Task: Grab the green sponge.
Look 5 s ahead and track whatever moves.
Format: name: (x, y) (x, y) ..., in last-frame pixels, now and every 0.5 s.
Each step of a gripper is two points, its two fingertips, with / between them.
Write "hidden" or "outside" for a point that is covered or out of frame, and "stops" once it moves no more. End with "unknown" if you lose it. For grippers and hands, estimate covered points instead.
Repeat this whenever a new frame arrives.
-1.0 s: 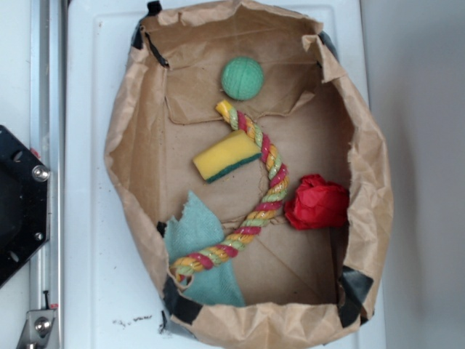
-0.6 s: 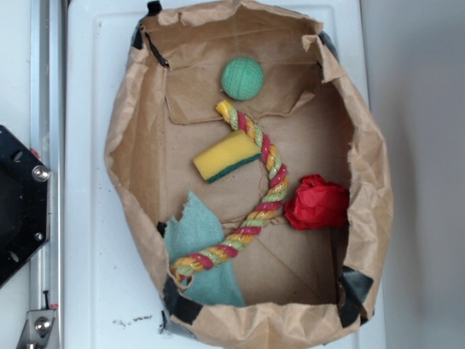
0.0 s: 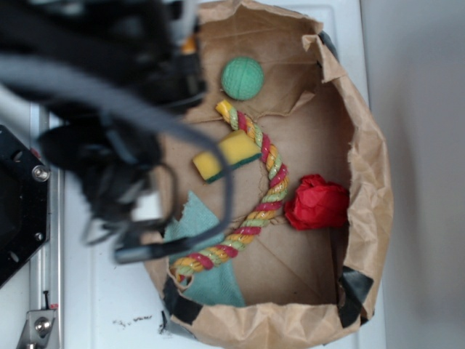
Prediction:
yellow and green sponge: (227, 156) (227, 156) (227, 156) (227, 156) (227, 156) (228, 157) (231, 159) (227, 156) (221, 151) (221, 151) (217, 146)
black robot gripper: (145, 185)/(138, 109) (198, 166)/(188, 99) (202, 167)/(190, 101) (213, 173)/(198, 109) (228, 182)/(210, 122) (239, 183)/(219, 127) (248, 180)/(228, 127) (243, 173)/(226, 130) (234, 161)/(223, 134) (233, 161)/(222, 134) (229, 157)/(218, 129)

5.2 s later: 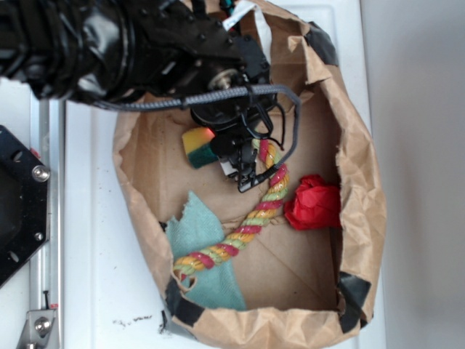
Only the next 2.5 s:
yellow and green sponge: (214, 143) (213, 154) (256, 191) (299, 229) hidden hidden
black robot gripper: (227, 154)/(217, 127) (226, 166)/(218, 136) (270, 208)/(264, 171) (314, 250)/(310, 206) (271, 233)/(268, 185) (218, 207)/(217, 156)

